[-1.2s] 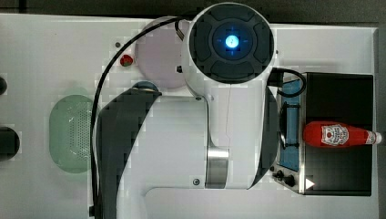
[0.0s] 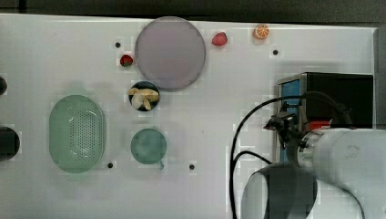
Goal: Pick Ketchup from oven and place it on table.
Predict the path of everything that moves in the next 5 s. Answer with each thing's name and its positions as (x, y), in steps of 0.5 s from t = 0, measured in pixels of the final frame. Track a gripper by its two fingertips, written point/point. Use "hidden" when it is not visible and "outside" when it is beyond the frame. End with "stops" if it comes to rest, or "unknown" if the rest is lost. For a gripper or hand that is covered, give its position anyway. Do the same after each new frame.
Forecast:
red ketchup bottle: (340, 134) (340, 134) (340, 134) (340, 135) (341, 129) (295, 109) (240, 107) (218, 124) (215, 123) (215, 122) (215, 116)
gripper: (289, 165)/(276, 128) (343, 149)/(338, 114) (347, 153)/(345, 121) (332, 154)/(332, 126) (338, 144)/(338, 124) (303, 124)/(298, 100) (216, 129)/(208, 107) (209, 140)/(204, 122) (207, 136)/(203, 122) (210, 135)/(205, 114) (208, 120)/(200, 91)

